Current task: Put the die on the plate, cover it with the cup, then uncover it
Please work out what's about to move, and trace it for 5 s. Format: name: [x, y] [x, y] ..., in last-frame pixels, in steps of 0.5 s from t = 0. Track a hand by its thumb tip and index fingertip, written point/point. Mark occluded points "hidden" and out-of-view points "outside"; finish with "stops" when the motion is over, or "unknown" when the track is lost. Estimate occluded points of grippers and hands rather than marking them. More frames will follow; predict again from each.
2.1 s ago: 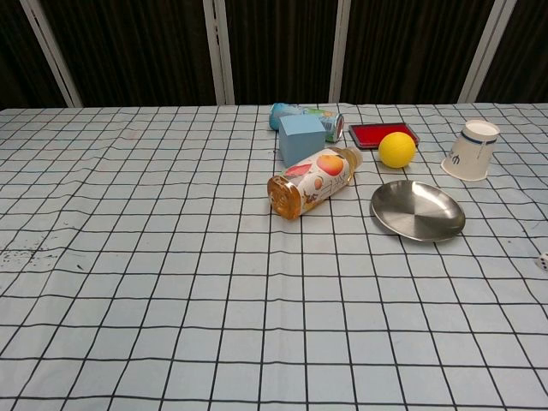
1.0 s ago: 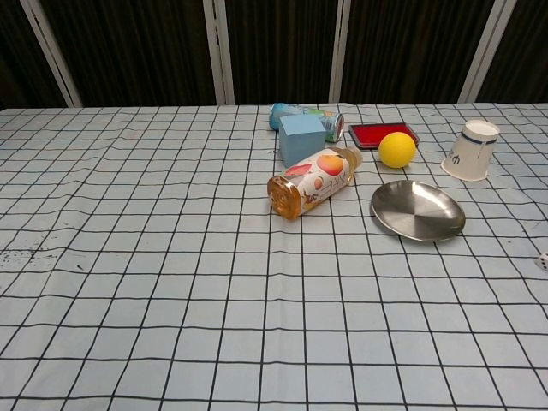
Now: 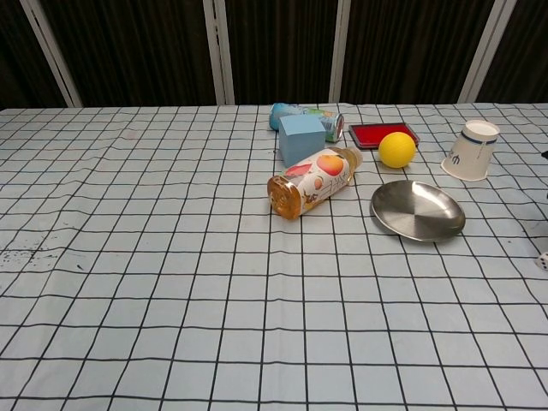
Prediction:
white die: [544, 262] [544, 262] [544, 262] [544, 261] [543, 260] [542, 259] [543, 258] [546, 254] [518, 212] [445, 187] [416, 191]
five-fingered robot hand: outside [546, 254]/[537, 228] [546, 264]/[540, 239] [546, 267]/[540, 244] [546, 268]/[540, 248] [546, 268]/[540, 250] [545, 267]/[538, 252] [546, 263]/[543, 248] [516, 220]/[512, 205] [441, 194]/[438, 180] [413, 198]/[410, 184]

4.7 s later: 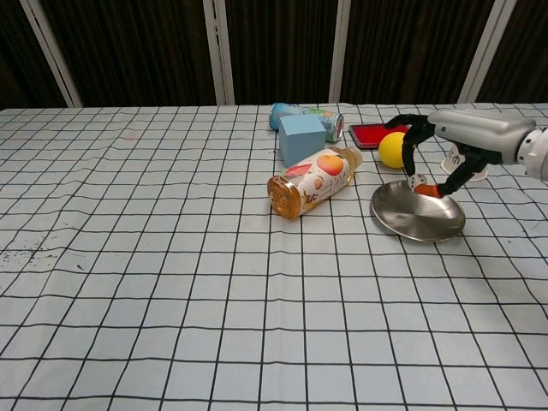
white die: [417, 182] [416, 196] [421, 203] [426, 206] stops
five-fingered robot hand: [414, 188]/[411, 175] [413, 202]/[410, 189] [419, 209]/[415, 197] [428, 212]/[411, 189] [436, 182]/[412, 144] [456, 158]/[435, 120] [475, 147]/[456, 112] [483, 145]/[470, 113] [482, 149]/[474, 120] [480, 149]/[473, 121] [485, 150]/[478, 122]

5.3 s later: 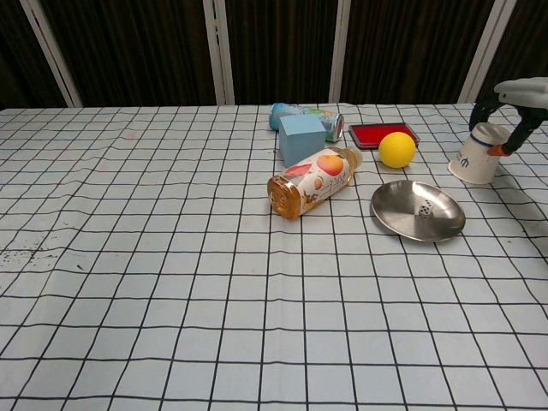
white paper cup: [479, 154] [483, 153] [474, 145] [455, 143] [439, 141] [433, 150] [436, 175] [426, 192] [409, 191] [396, 182] [399, 186]
round metal plate: [418, 211] [418, 211] [418, 211] [418, 211] [418, 211] [418, 211] [418, 211] [418, 211] [414, 211] [407, 211] [402, 211]
five-fingered robot hand: [488, 152]/[480, 123] [492, 151]/[485, 122] [483, 143]/[477, 115] [465, 140]/[457, 112] [452, 136]/[438, 108] [448, 148]/[433, 116] [449, 174]/[434, 142] [438, 191]/[423, 160] [418, 192]/[402, 160] [403, 184]/[389, 153] [406, 188]/[392, 157]

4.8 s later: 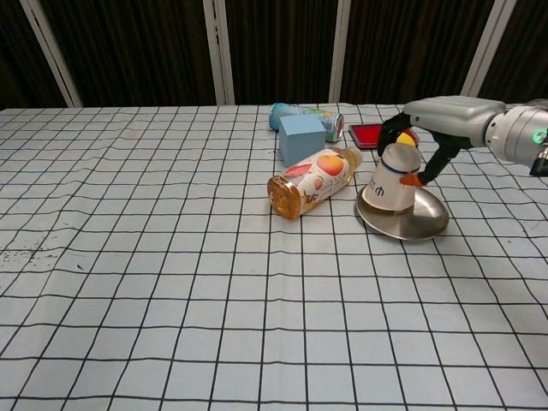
white paper cup: [393, 178] [405, 196] [391, 205] [381, 203] [384, 192] [391, 192] [404, 191] [422, 196] [413, 206] [395, 202] [407, 198]
round metal plate: [402, 211] [402, 211] [400, 215] [398, 220] [397, 223] [400, 220] [410, 216] [420, 217] [420, 224] [408, 228] [408, 221]
five-fingered robot hand: [400, 180]/[387, 150] [413, 198]/[398, 166] [401, 208]/[385, 173] [391, 206]/[375, 172] [393, 194]/[379, 162] [399, 195]/[385, 163] [413, 195]/[398, 162] [430, 201]/[413, 168] [420, 215]/[401, 180] [401, 209]/[385, 176] [413, 205]/[397, 172]

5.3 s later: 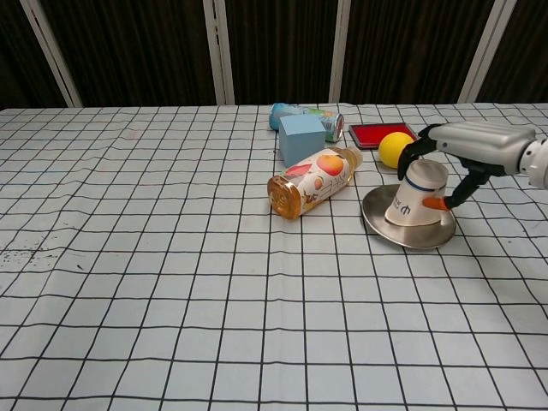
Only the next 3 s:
white paper cup: [417, 194] [413, 206] [411, 184] [458, 150] [488, 160] [494, 174] [496, 176]
five-fingered robot hand: [423, 202]/[407, 170] [419, 214]/[401, 180] [417, 191]/[401, 157] [461, 157]/[449, 125] [491, 167]/[479, 136] [495, 186]/[466, 127] [524, 171]/[490, 92]

